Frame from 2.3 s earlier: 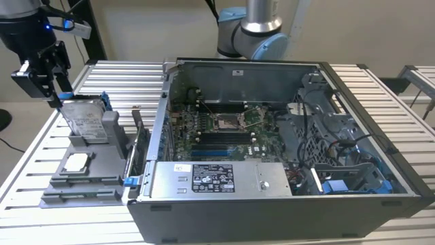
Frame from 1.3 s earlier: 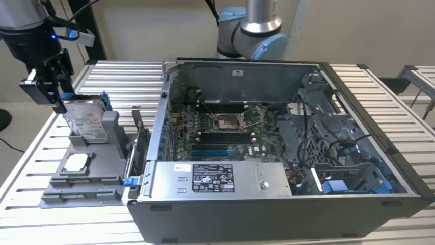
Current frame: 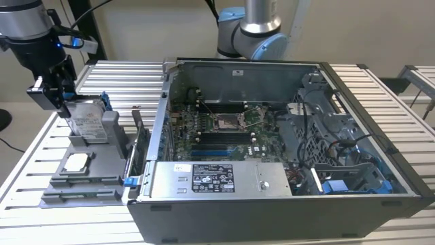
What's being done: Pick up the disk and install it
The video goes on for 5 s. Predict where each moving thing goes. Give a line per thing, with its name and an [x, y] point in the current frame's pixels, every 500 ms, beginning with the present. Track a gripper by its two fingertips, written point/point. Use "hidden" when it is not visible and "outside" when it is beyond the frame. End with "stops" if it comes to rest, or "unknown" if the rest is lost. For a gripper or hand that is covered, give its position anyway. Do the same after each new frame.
gripper: [74, 93]/[60, 118] [74, 94]/[62, 119] [75, 95]/[62, 119] [75, 96]/[63, 120] [75, 96]/[63, 121] [76, 96]/[63, 121] [76, 96]/[63, 121] [72, 112]/[72, 112] stops

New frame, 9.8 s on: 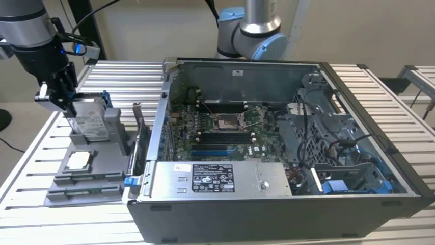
hard disk in blue caddy: [90, 118] [90, 117] [90, 117] [90, 116] [89, 115] [88, 113] [87, 110] [86, 107] [83, 102] [81, 96] [78, 89]
gripper: [72, 111]/[72, 111] [73, 110]/[73, 110] [73, 110]/[73, 110] [73, 110]/[73, 110] [72, 109]/[72, 109] [71, 107]/[71, 107] [69, 104]/[69, 104] [67, 100]/[67, 100] [65, 94]/[65, 94] [62, 88]/[62, 88] [58, 82]/[58, 82]

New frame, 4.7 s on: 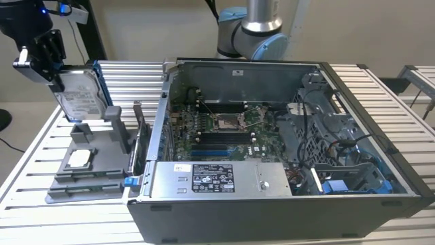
hard disk in blue caddy: [80, 94] [77, 86] [74, 78] [70, 69] [67, 59] [62, 49] [56, 38] [52, 28] [51, 27] [53, 27] [62, 27]
gripper: [60, 86]/[60, 86] [57, 79]/[57, 79] [52, 69]/[52, 69] [47, 59]/[47, 59] [41, 48]/[41, 48] [35, 36]/[35, 36] [29, 24]/[29, 24] [22, 11]/[22, 11] [22, 10]/[22, 10] [23, 10]/[23, 10] [34, 10]/[34, 10]

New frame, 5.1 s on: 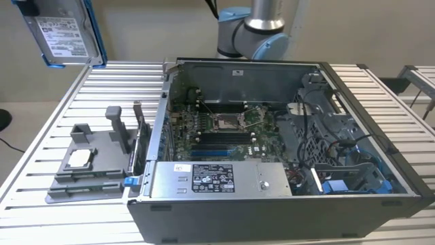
hard disk in blue caddy: [64, 27] [74, 27] [83, 28] [89, 29] [94, 31] [98, 34] [106, 35] [114, 37] [123, 38] [131, 39] [145, 41]
gripper: [36, 10]/[36, 10] [48, 10]/[48, 10] [58, 10]/[58, 10] [64, 12]/[64, 12] [69, 13]/[69, 13] [75, 15]/[75, 15] [78, 17]/[78, 17] [84, 19]/[84, 19] [95, 21]/[95, 21] [110, 23]/[110, 23] [124, 24]/[124, 24]

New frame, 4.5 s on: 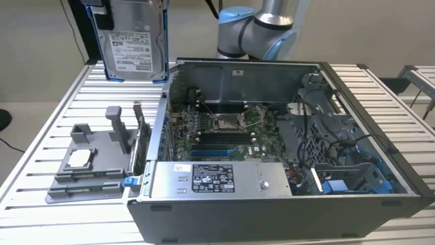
hard disk in blue caddy: [131, 39] [145, 41] [160, 42] [174, 43] [187, 45] [200, 48] [212, 50] [224, 55] [235, 60] [246, 65] [256, 70]
gripper: [110, 23]/[110, 23] [124, 24]/[124, 24] [139, 25]/[139, 25] [154, 27]/[154, 27] [167, 30]/[167, 30] [181, 33]/[181, 33] [194, 37]/[194, 37] [206, 41]/[206, 41] [216, 45]/[216, 45] [225, 50]/[225, 50] [235, 55]/[235, 55]

